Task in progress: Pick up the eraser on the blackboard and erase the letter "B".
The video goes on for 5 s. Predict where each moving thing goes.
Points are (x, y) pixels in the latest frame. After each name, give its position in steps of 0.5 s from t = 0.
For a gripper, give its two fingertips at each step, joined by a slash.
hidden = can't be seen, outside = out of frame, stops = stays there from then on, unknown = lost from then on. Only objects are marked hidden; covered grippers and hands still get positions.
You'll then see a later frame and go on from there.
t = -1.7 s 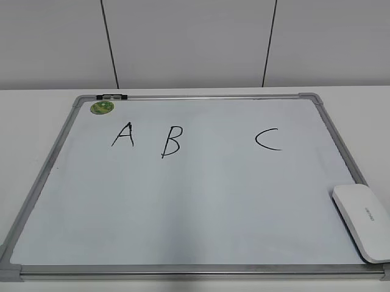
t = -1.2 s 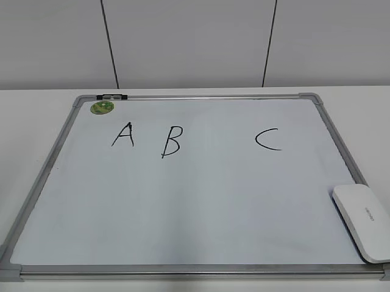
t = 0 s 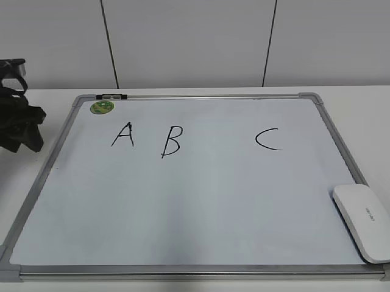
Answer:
left gripper: (15, 151)/(38, 151) (32, 155)/(48, 154) (36, 160)/(51, 159) (40, 163)/(52, 162) (43, 165)/(51, 163) stops
right gripper: outside outside outside outside outside outside outside outside (373, 215)/(389, 211) (355, 223)/(388, 218) (346, 228)/(383, 221)

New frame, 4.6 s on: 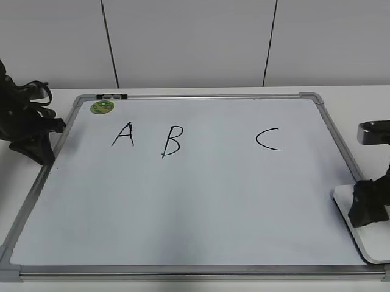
white board eraser: (364, 223) (365, 223) (362, 216) (333, 169) (267, 120) (233, 121) (198, 123) (189, 122) (186, 122) (187, 128) (182, 136)
right gripper: (352, 224)/(388, 219) (346, 228)/(383, 221) (344, 221)/(378, 213) (311, 173)/(344, 161) (249, 125)/(278, 110) (216, 127)/(244, 114) (183, 129)/(209, 118) (175, 128)/(200, 118) (173, 128)/(198, 117) (174, 133)/(199, 123) (168, 141)/(193, 131)

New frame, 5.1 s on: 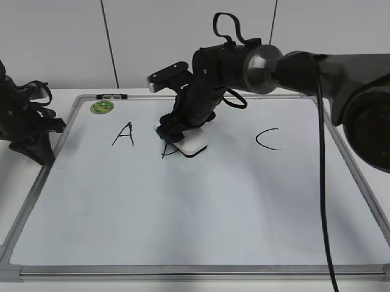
white board eraser: (181, 137) (170, 150) (173, 148) (187, 138) (199, 131) (216, 108) (261, 87) (331, 127) (338, 143) (333, 149) (331, 153)
right gripper: (167, 142)/(192, 132) (155, 156)/(181, 145) (158, 155)/(184, 143) (172, 144)/(198, 134) (185, 136)/(211, 126) (201, 115)/(228, 103) (244, 94)/(272, 80) (311, 130)/(341, 120) (319, 142)/(349, 137) (315, 149)/(344, 144) (316, 145)/(347, 142)

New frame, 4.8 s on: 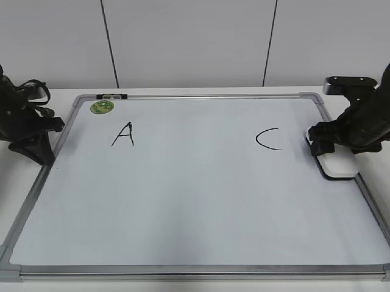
left gripper: (43, 165)/(51, 164) (40, 155)/(54, 153) (24, 116)/(47, 113) (8, 75)/(37, 72) outside outside outside outside outside outside outside
right gripper: (314, 155)/(344, 150) (317, 132)/(353, 130) (338, 107)/(373, 104) (361, 91)/(389, 85) outside outside outside outside outside outside outside

